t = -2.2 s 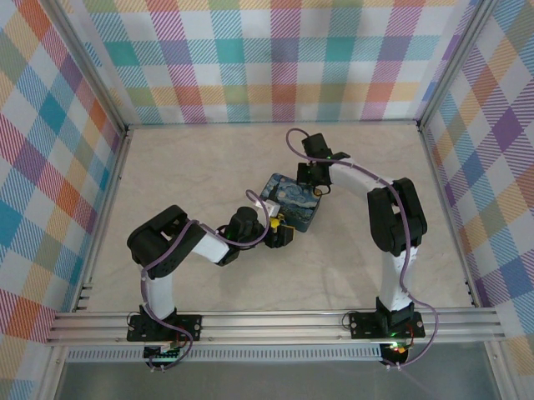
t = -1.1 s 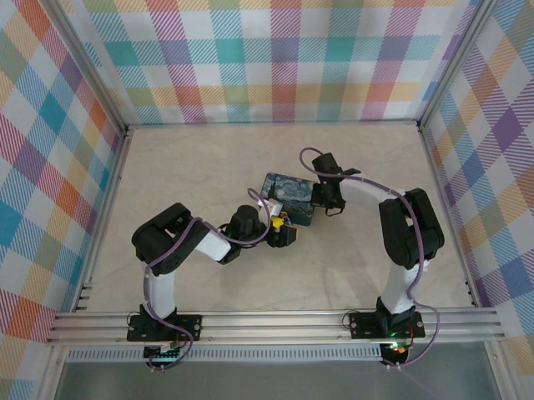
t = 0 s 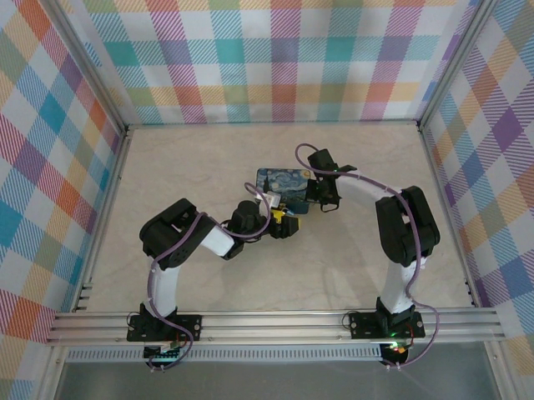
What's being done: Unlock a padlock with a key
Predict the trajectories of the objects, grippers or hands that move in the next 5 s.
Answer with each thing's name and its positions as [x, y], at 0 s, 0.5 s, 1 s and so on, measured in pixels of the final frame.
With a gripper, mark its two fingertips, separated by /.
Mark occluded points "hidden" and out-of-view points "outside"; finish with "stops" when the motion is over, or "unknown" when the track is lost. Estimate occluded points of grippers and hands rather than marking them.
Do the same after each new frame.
small blue padlock: [288, 212] [282, 212] [276, 211] [274, 210] [274, 207] [274, 207] [272, 207] [272, 206] [272, 206] [274, 204] [276, 201]
small silver key: [293, 219] [286, 219] [278, 219] [277, 217] [277, 215] [277, 214] [275, 214] [274, 214] [273, 213] [275, 212] [277, 209]
robot's left gripper: [286, 211]/[301, 219] [280, 210]/[295, 216] [278, 212]/[289, 217] [274, 208]/[287, 212] [278, 207]/[290, 210] [279, 207]/[289, 210] [275, 209]/[282, 210] [274, 210]/[276, 210] [275, 210]/[276, 210] [277, 211]/[278, 210] [278, 204]/[280, 203]
robot's right gripper: [318, 195]/[318, 195] [313, 197]/[313, 197] [311, 197]/[312, 197] [311, 197]/[311, 197] [310, 197]/[310, 197] [309, 197]/[310, 197] [309, 197]/[309, 197] [308, 196]/[309, 197] [312, 201]/[312, 201] [320, 210]/[321, 210] [309, 214]/[310, 214]

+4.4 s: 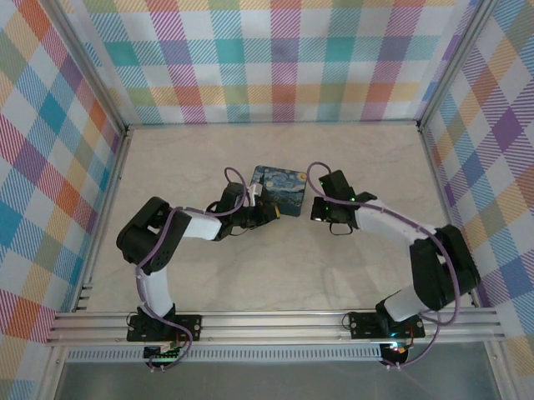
small blue padlock: [274, 205] [275, 202] [277, 199] [279, 196] [279, 194] stops
small silver key: [275, 212] [276, 210] [278, 207] [279, 204] stops
robot's left gripper: [276, 211]/[278, 211] [278, 207]/[279, 206] [279, 200]/[280, 199] [279, 200]/[280, 199] [279, 198]/[280, 197] stops
robot's right gripper: [320, 209]/[320, 209] [312, 213]/[312, 214] [306, 214]/[306, 214] [304, 211]/[304, 211] [301, 200]/[301, 200] [293, 216]/[293, 216] [289, 216]/[289, 216] [290, 200]/[291, 200] [285, 212]/[285, 212] stops

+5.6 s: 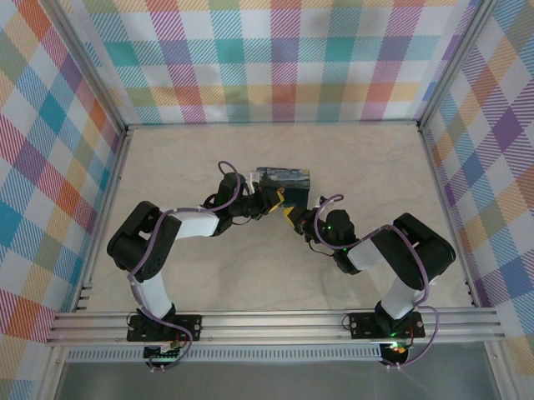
robot's right gripper: [288, 208]/[288, 208] [287, 208]/[287, 208] [287, 208]/[287, 209] [287, 208]/[287, 208] [287, 205]/[287, 205] [286, 203]/[286, 203] [286, 201]/[286, 202] [283, 196]/[282, 196] [281, 194]/[281, 195] [283, 201]/[283, 204] [294, 214]/[295, 220]

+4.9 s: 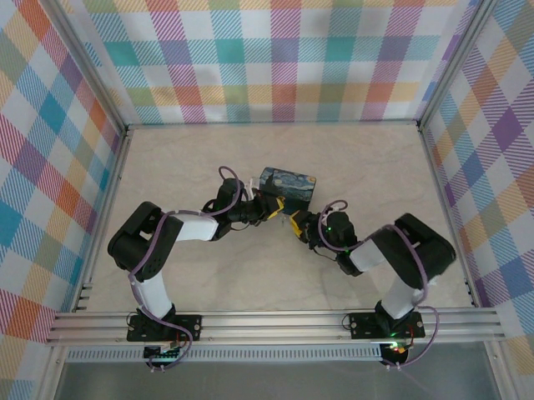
small blue padlock: [280, 200] [280, 200] [280, 200] [280, 201] [280, 202] [279, 202] [279, 203] [278, 204] [276, 207] [274, 212] [274, 217]
small silver key: [282, 212] [282, 212] [282, 212] [281, 212] [281, 212] [280, 212] [279, 213] [278, 213] [276, 216] [274, 221] [274, 225]
robot's left gripper: [282, 205]/[283, 204] [282, 205]/[283, 204] [282, 206]/[283, 205] [282, 207]/[283, 206] [280, 209]/[281, 208] [281, 208]/[282, 207] [281, 208]/[282, 207] [281, 207]/[282, 206] [279, 209]/[280, 208] [274, 216]/[278, 212] [264, 211]/[270, 206]
robot's right gripper: [293, 214]/[294, 219] [299, 216]/[305, 220] [288, 216]/[300, 215] [280, 214]/[291, 210] [278, 216]/[289, 211] [279, 219]/[291, 215] [279, 220]/[289, 215] [281, 214]/[282, 213] [280, 216]/[280, 216] [280, 225]/[281, 225] [280, 231]/[281, 231]

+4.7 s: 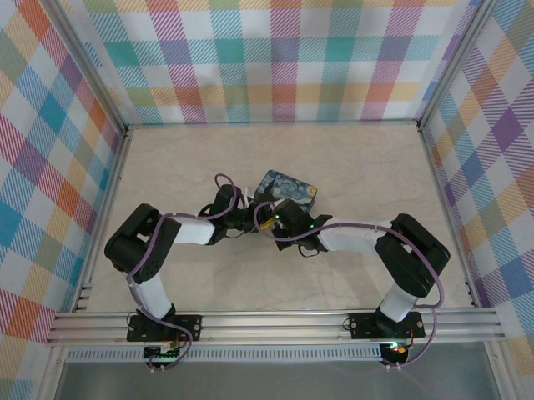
Starry Night tin box: [285, 198] [285, 200] [283, 203] [283, 204] [283, 206] stops
small blue padlock: [274, 214] [275, 218] [275, 222] [275, 223] [275, 224] stops
small silver key: [274, 223] [275, 226] [275, 229] [275, 230] [274, 231] stops
robot's left gripper: [272, 216]/[278, 211] [256, 205]/[263, 200] [245, 190]/[256, 184] [251, 196]/[262, 190] [252, 195]/[263, 189] [253, 196]/[263, 189] [253, 196]/[264, 190] [252, 199]/[262, 193] [241, 205]/[252, 199] [235, 222]/[246, 216] [235, 222]/[246, 217]

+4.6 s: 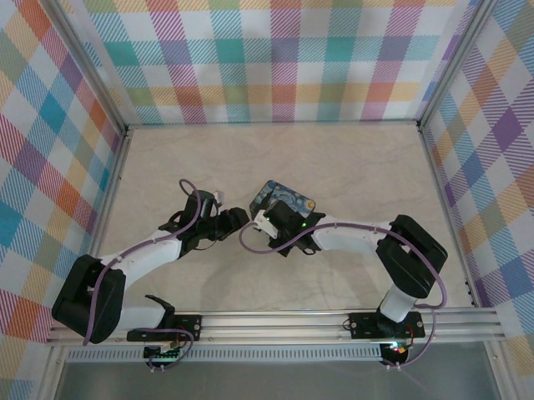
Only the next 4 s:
small blue padlock: [272, 227] [277, 228] [283, 228] [294, 228] [326, 221] [345, 219] stops
small silver key: [270, 234] [275, 235] [280, 235] [291, 235] [325, 228] [345, 226] stops
robot's left gripper: [235, 222]/[246, 216] [235, 222]/[246, 217] [231, 221]/[243, 215] [228, 224]/[243, 218] [227, 218]/[250, 211] [225, 219]/[248, 211] [223, 219]/[247, 212] [204, 213]/[231, 204] [150, 195]/[181, 189]
robot's right gripper: [276, 235]/[277, 234] [276, 230]/[276, 230] [275, 226]/[275, 225] [287, 216]/[287, 215] [332, 203]/[332, 203] [349, 216]/[349, 216] [344, 217]/[350, 219] [341, 196]/[369, 204] [360, 195]/[390, 199]

